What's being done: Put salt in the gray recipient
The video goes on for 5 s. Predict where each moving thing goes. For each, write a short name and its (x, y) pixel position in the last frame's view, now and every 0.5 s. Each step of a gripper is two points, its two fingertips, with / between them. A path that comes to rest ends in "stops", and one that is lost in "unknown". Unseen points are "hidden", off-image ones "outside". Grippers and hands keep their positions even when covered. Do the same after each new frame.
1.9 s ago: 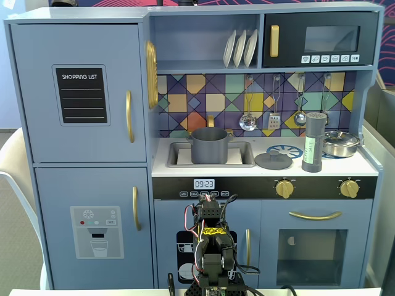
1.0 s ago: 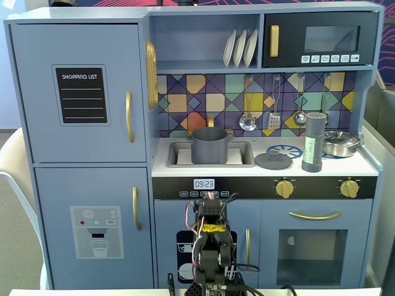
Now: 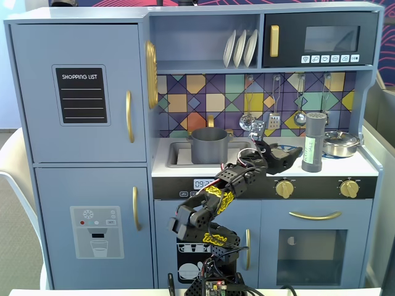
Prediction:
gray salt shaker with green label: (314, 142) (314, 142) (314, 142) (314, 142) (314, 142) (306, 133) (268, 107) (217, 105) (199, 98) (201, 104) (202, 106)
black robot gripper: (289, 150)/(302, 148) (290, 150)/(308, 147) (296, 149)/(315, 148) (307, 143)/(328, 144) (310, 139)/(332, 140) (300, 130)/(318, 130) (263, 106)/(277, 109) (217, 97)/(219, 113) (205, 89)/(194, 104) (208, 94)/(195, 109) (208, 97)/(195, 112)

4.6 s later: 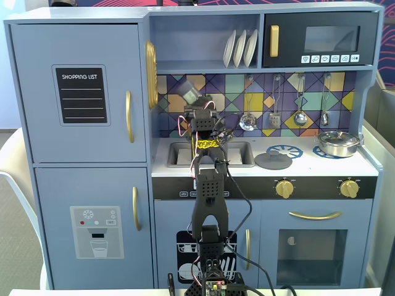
gray salt shaker with green label: (202, 105) (201, 107) (200, 108) (199, 109) (235, 114) (270, 118) (300, 124) (311, 134) (314, 138) stops
black robot gripper: (209, 96)/(196, 111) (208, 98)/(195, 112) (207, 99)/(194, 113) (206, 101)/(193, 115) (237, 107)/(235, 116) (268, 114)/(278, 118) (295, 122)/(314, 122) (305, 131)/(324, 132) (309, 135)/(328, 135) stops

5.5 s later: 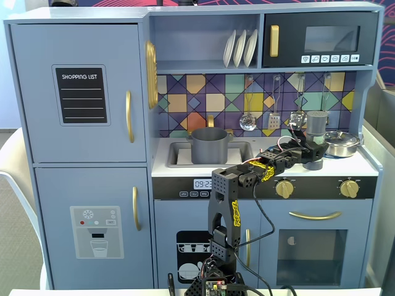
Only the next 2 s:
black robot gripper: (309, 142)/(329, 144) (302, 149)/(318, 154) (243, 176)/(251, 178) (207, 194)/(211, 194) (206, 198)/(210, 198)

